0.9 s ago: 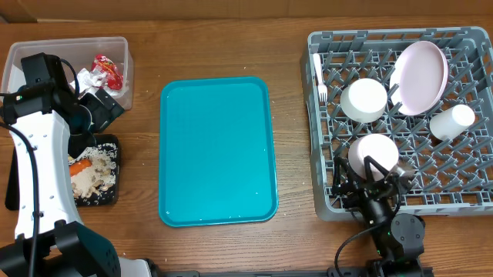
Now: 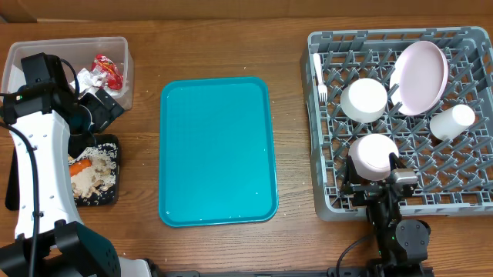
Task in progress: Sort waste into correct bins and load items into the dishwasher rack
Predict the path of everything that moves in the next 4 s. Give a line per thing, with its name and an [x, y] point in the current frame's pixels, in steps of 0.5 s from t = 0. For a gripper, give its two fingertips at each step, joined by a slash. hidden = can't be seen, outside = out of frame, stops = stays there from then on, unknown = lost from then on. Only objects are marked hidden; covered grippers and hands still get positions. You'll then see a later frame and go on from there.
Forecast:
robot's left gripper: [89, 142]/[118, 113] [89, 142]/[118, 113] [89, 142]/[118, 113] [82, 135]/[114, 104] [115, 156]/[154, 136] [140, 154]/[179, 156] [127, 167]/[164, 160] stops

